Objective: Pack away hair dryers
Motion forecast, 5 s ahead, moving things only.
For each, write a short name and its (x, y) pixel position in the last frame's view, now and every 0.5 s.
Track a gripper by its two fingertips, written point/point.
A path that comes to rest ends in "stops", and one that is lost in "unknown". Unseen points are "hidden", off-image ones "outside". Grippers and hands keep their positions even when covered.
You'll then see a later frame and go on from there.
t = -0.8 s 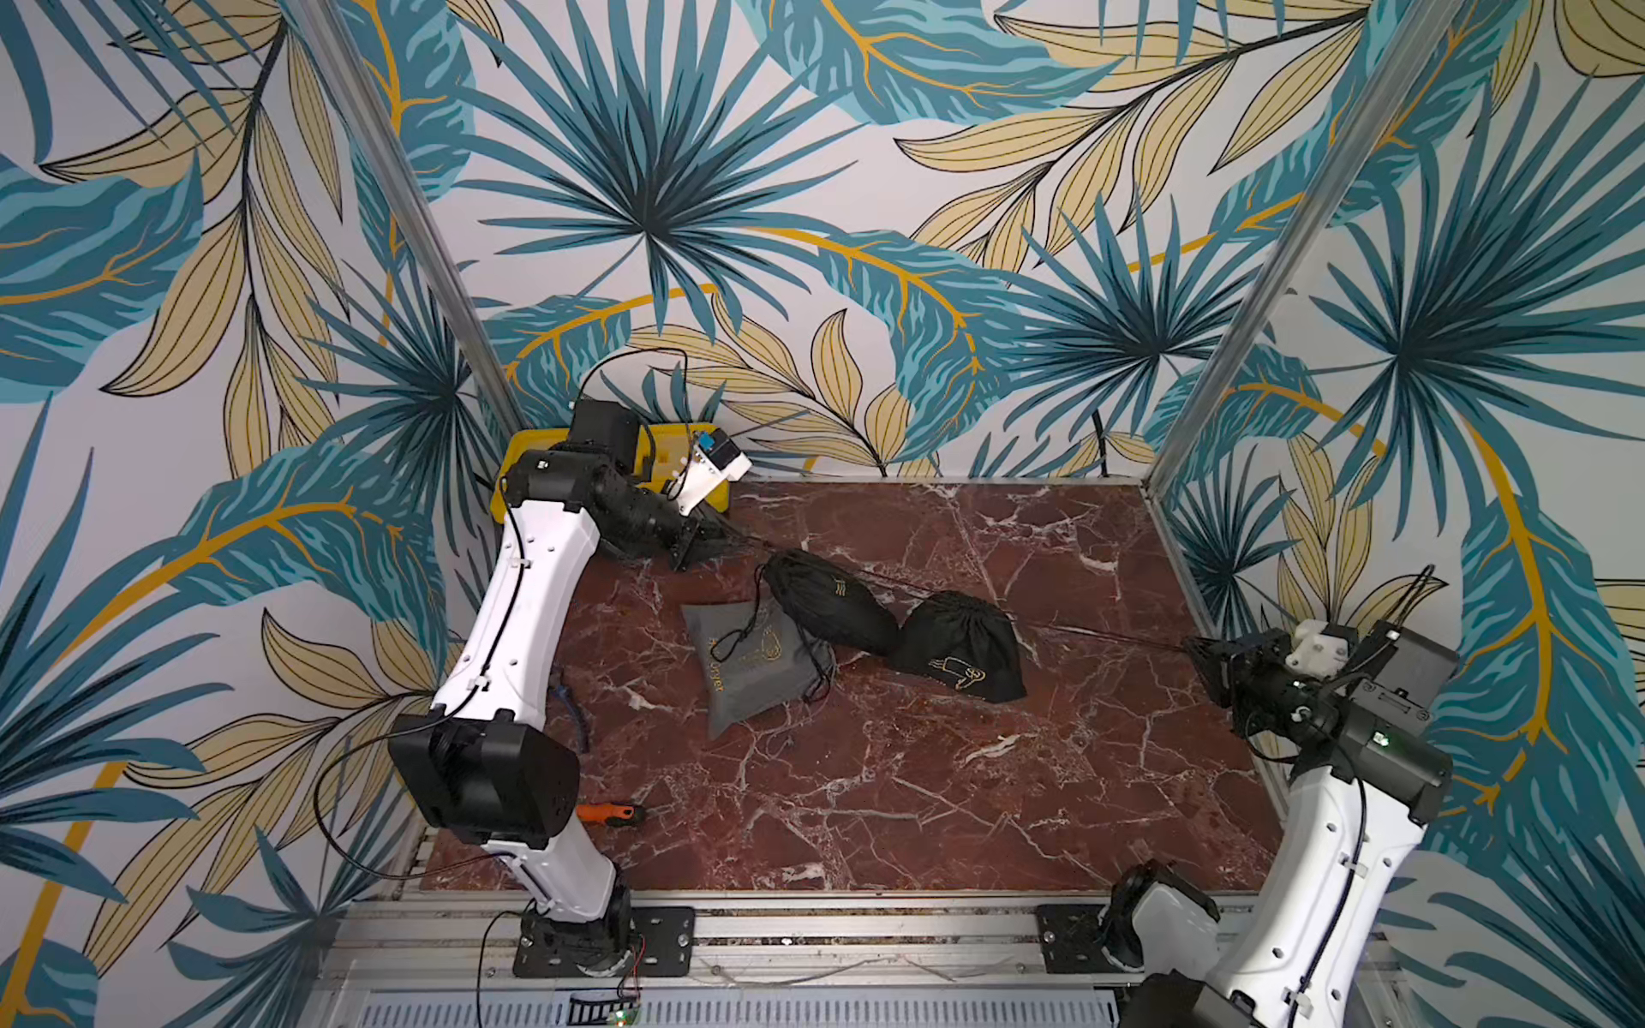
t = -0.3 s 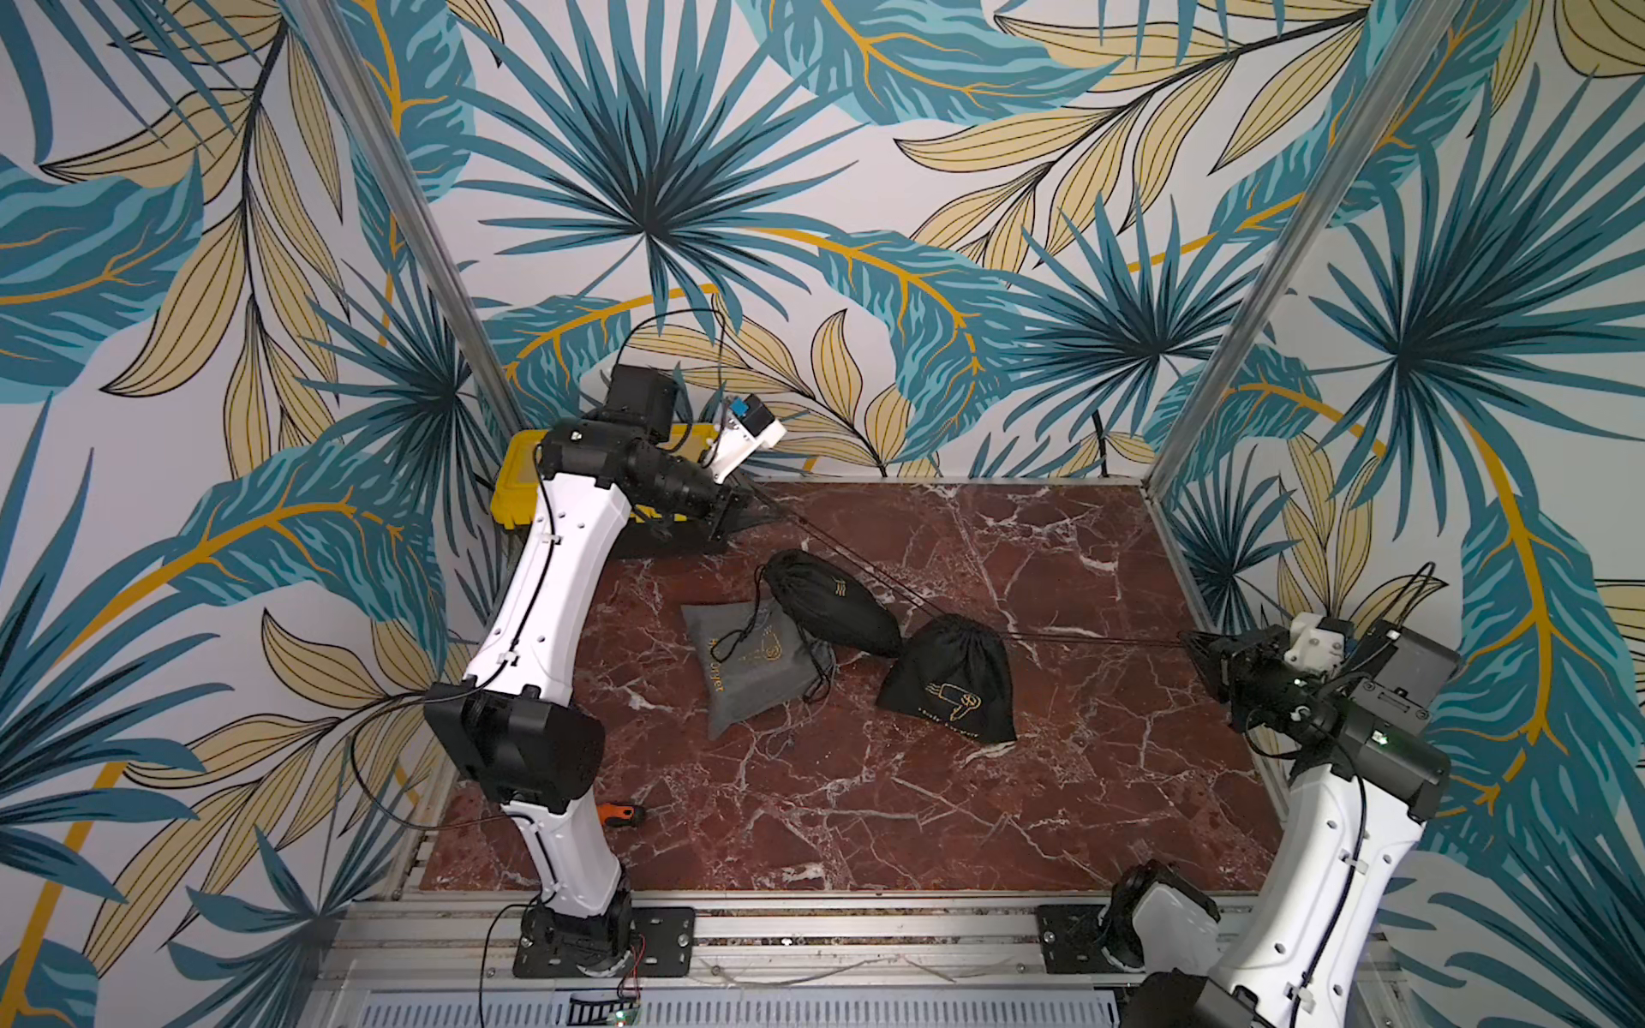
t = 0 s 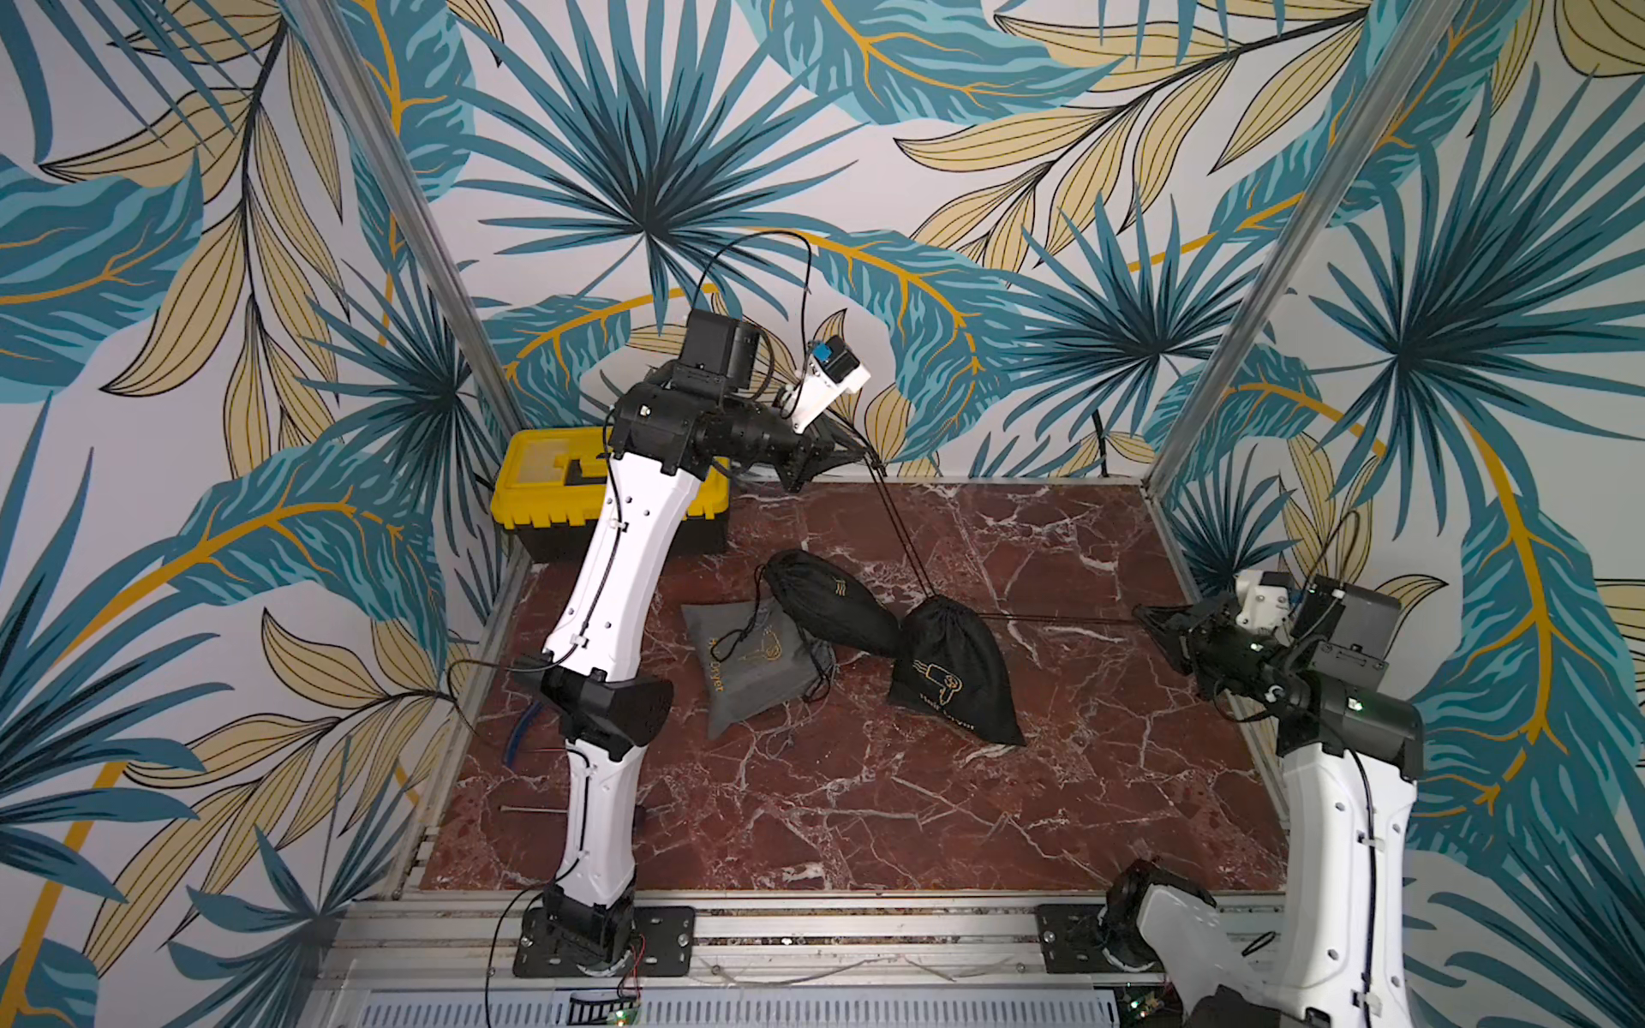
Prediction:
black drawstring bag with hair dryer logo: (954, 673) (967, 646) (960, 631) (952, 667) stops
robot's left gripper: (863, 458)/(863, 458) (896, 425)/(896, 425) (881, 478)/(881, 478) (846, 598)/(846, 598) (822, 635)/(848, 672) (779, 555)/(819, 602) (625, 610)/(687, 614) (618, 631)/(677, 630) (621, 612)/(680, 612) (620, 618)/(680, 618) unknown
robot's right gripper: (1141, 605)/(1141, 606) (1151, 515)/(1151, 516) (1089, 555)/(1089, 556) (990, 666)/(990, 667) (949, 677)/(975, 690) (970, 628)/(1030, 639) (1025, 638)/(1096, 637) (1082, 637)/(1151, 652) (1055, 596)/(1118, 604) (1052, 597)/(1115, 603) unknown

